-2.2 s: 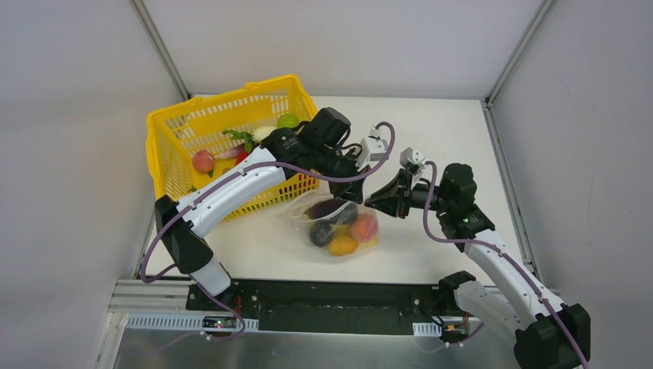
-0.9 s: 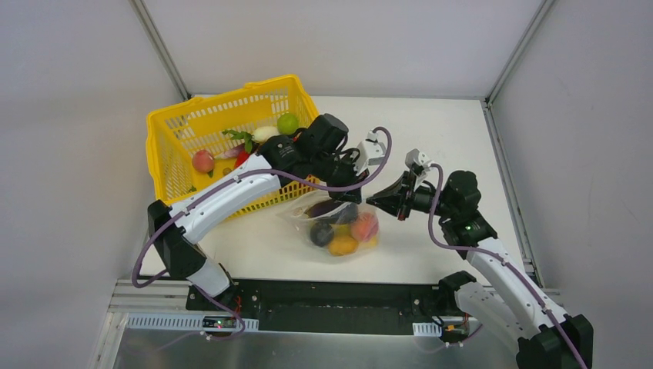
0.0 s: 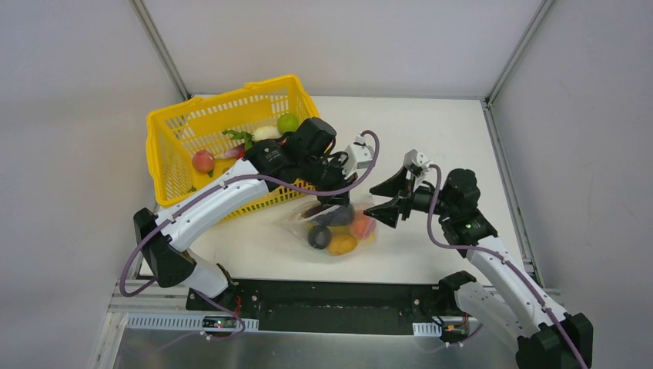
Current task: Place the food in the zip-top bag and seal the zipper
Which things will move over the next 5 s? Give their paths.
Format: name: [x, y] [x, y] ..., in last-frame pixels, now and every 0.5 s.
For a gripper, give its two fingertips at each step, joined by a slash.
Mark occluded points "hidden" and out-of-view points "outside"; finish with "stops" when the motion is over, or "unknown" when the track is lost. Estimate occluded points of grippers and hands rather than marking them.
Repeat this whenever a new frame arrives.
clear zip-top bag of toy food: [335, 224] [335, 224] [335, 226] [335, 228] [335, 227] [336, 227] [341, 228] [344, 226] [348, 224] stops
robot's left gripper: [350, 204]/[350, 204] [351, 204]/[352, 204] [346, 206]/[346, 207] [324, 210]/[324, 211] [330, 212]/[330, 213] [335, 211]/[335, 211] [333, 211]/[333, 211] [313, 214]/[313, 214] [304, 216]/[304, 216] [295, 204]/[308, 221] [294, 193]/[313, 216]
robot's right gripper: [365, 210]/[370, 192] [358, 204]/[359, 198] [363, 202]/[363, 202] [366, 200]/[366, 200] [360, 207]/[364, 190] [351, 209]/[352, 200] [353, 207]/[353, 207] [359, 204]/[359, 204] [362, 202]/[362, 202] stops

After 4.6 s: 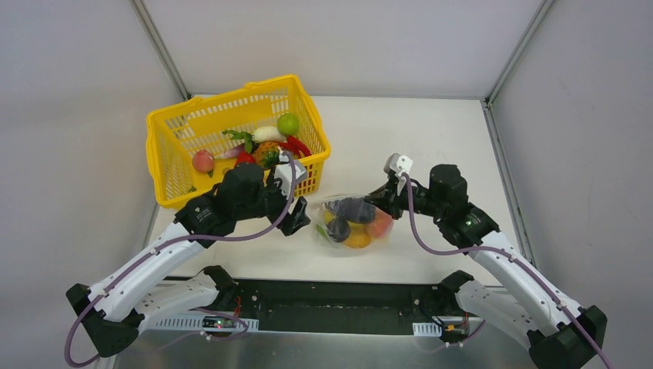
clear zip-top bag of toy food: [351, 222] [351, 222] [350, 223] [350, 223] [352, 220] [371, 190] [375, 188] [363, 213] stops
robot's left gripper: [295, 201]/[310, 219] [299, 191]/[316, 213] [306, 211]/[309, 217] [306, 214]/[306, 215] [296, 203]/[308, 224] [290, 195]/[308, 217] [291, 194]/[310, 214] [292, 195]/[311, 214] [290, 194]/[310, 211] [277, 189]/[300, 200] [227, 172]/[261, 175]
robot's right gripper: [365, 198]/[365, 198] [364, 201]/[364, 201] [364, 201]/[364, 201] [364, 201]/[364, 201] [364, 200]/[364, 200] [386, 168]/[386, 168] [371, 200]/[377, 193] [368, 188]/[386, 178] [361, 210]/[378, 207] [394, 179]/[420, 178] [406, 167]/[435, 174]

